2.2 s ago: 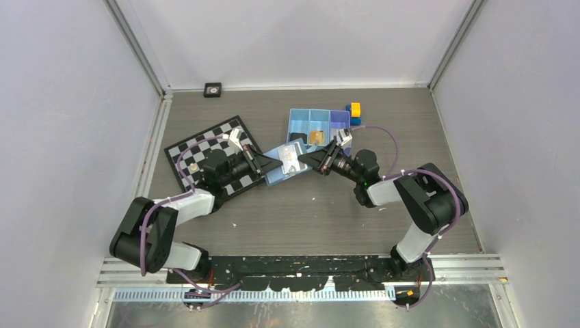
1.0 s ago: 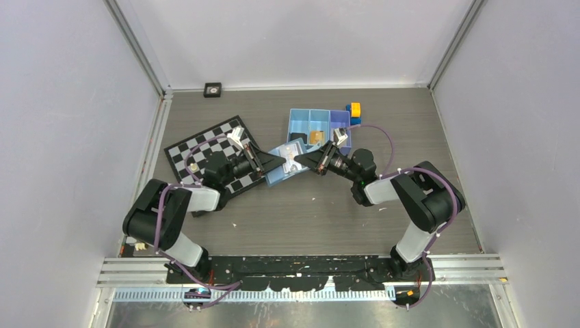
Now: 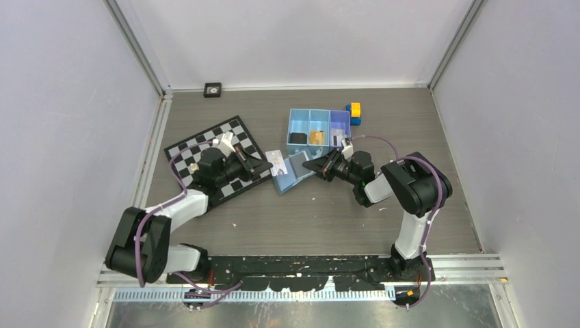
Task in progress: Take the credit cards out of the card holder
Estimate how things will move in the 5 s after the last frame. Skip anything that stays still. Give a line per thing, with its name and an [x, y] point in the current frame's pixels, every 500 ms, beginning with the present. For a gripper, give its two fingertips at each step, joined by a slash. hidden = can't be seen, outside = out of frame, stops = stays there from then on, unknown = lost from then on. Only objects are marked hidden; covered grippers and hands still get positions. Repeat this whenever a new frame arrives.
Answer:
white credit card: [276, 162] [275, 162] [275, 161] [279, 160] [286, 162] [292, 164] [300, 162] [326, 154] [344, 131] [347, 125] hidden
black credit card: [299, 165] [305, 169] [310, 172] stops
robot's left gripper: [271, 164]/[272, 164] [269, 163]/[269, 162] [269, 163]/[269, 163] [274, 163]/[275, 163] [277, 160]/[277, 160] [287, 167]/[287, 167] [285, 169]/[289, 168] [267, 173]/[282, 167] [257, 177]/[275, 171] [264, 190]/[281, 184] [264, 189]/[281, 182]
robot's right gripper: [303, 164]/[303, 165] [309, 165]/[312, 171] [321, 161]/[328, 171] [324, 148]/[334, 156] [298, 161]/[305, 165] [295, 166]/[298, 167] [300, 163]/[300, 163] [326, 155]/[326, 155] [346, 131]/[347, 131] [346, 128]/[346, 128] [334, 135]/[335, 136]

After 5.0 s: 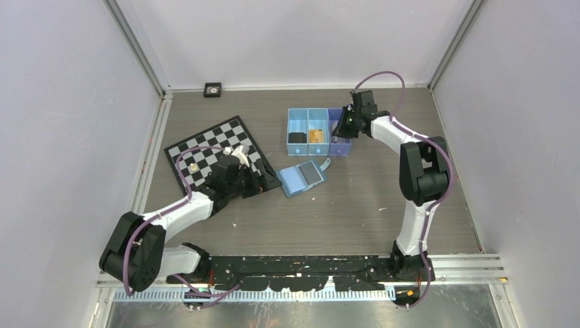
blue card holder: [301, 178] [301, 178] [301, 178] [301, 178] [301, 177] [298, 176] [295, 175] [291, 172] [289, 165] stops
black credit card: [310, 172] [310, 172] [310, 172] [310, 172] [310, 172] [306, 172] [301, 171] [298, 170] [297, 163] stops
robot's left gripper: [264, 189]/[281, 183] [265, 189]/[282, 182] [266, 190]/[284, 183] [269, 192]/[285, 184] [273, 195]/[288, 187] [282, 191]/[295, 184] [287, 184]/[297, 179] [287, 184]/[288, 184] [285, 176]/[285, 176] stops
robot's right gripper: [334, 134]/[335, 135] [332, 133]/[341, 137] [332, 124]/[349, 130] [321, 146]/[344, 151] [317, 171]/[336, 175] [313, 172]/[328, 175] [309, 173]/[318, 175] [309, 174]/[323, 177] [315, 165]/[327, 168] [315, 162]/[326, 164] [310, 165]/[320, 167]

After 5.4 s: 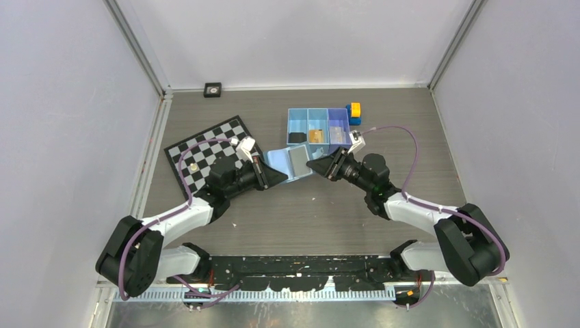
robot's right gripper: [307, 163]/[310, 163] [304, 161]/[306, 161] [302, 161]/[303, 161] [303, 163]/[305, 163] [303, 164]/[307, 165] [303, 164]/[307, 164] [305, 162]/[308, 163] [308, 163]/[309, 163] [301, 165]/[303, 165] [298, 169]/[304, 169] [295, 170]/[304, 169]

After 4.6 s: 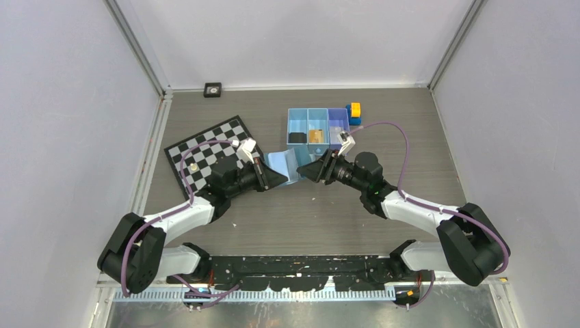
black credit card: [293, 164] [294, 163] [288, 166] [285, 167] [286, 167] [288, 165] [288, 165] [284, 167] [282, 170] [281, 173] [287, 172]
robot's left gripper: [287, 178]/[287, 178] [287, 179]/[287, 179] [287, 181]/[288, 181] [289, 180]/[289, 180] [286, 177]/[289, 176] [281, 172]/[285, 170] [277, 169]/[281, 167] [278, 168]/[279, 167] [276, 172]/[276, 171] [276, 175]/[276, 175] [282, 174]/[282, 174]
robot's right gripper: [298, 169]/[304, 169] [294, 170]/[304, 170] [288, 176]/[296, 174] [290, 178]/[299, 177] [302, 173]/[303, 173] [304, 171]/[304, 171] [300, 172]/[300, 172] [298, 172]/[298, 172] [307, 166]/[315, 166] [294, 175]/[301, 173] [293, 170]/[298, 171]

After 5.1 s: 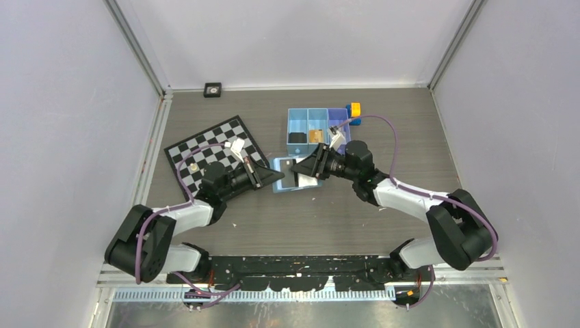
blue card holder: [296, 173] [296, 169] [292, 168] [287, 168] [275, 172] [274, 177] [272, 178] [270, 180] [269, 180] [272, 181] [284, 189]
black credit card: [289, 172] [289, 169] [295, 165] [304, 162] [312, 161] [307, 148] [303, 139] [300, 132] [298, 134] stops
robot's left gripper: [283, 174]/[283, 174] [285, 171]/[285, 171] [283, 168]/[283, 168] [273, 168]/[273, 168] [262, 174]/[263, 174] [262, 177]/[262, 176] [261, 178]/[261, 177] [259, 179]/[260, 179] [258, 181]/[259, 180] [260, 179]/[261, 179] [274, 186]/[276, 186]
robot's right gripper: [292, 168]/[297, 169] [294, 163]/[295, 163] [294, 164]/[294, 164] [308, 159]/[308, 159] [316, 160]/[316, 160] [311, 145]/[311, 145] [307, 138]/[307, 138] [302, 132]/[302, 132] [298, 131]/[302, 132] [307, 124]/[313, 127] [326, 144]/[332, 147]

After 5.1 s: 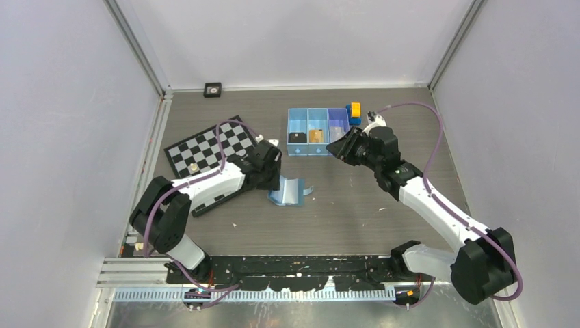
robot's left gripper: [273, 187]/[279, 187] [281, 189]/[292, 190] [293, 193]/[299, 194] [297, 195]/[301, 195] [292, 193]/[294, 193] [282, 186]/[285, 186] [250, 175]/[274, 175] [210, 165]/[237, 163] [198, 169]/[225, 167] [199, 162]/[223, 160] [199, 161]/[222, 160]
robot's right gripper: [328, 147]/[334, 150] [326, 149]/[332, 151] [325, 149]/[331, 151] [325, 150]/[331, 153] [324, 150]/[330, 153] [332, 146]/[341, 149] [352, 148]/[376, 155] [374, 146]/[399, 152] [380, 152]/[403, 157] [384, 159]/[403, 164] [384, 155]/[407, 162]

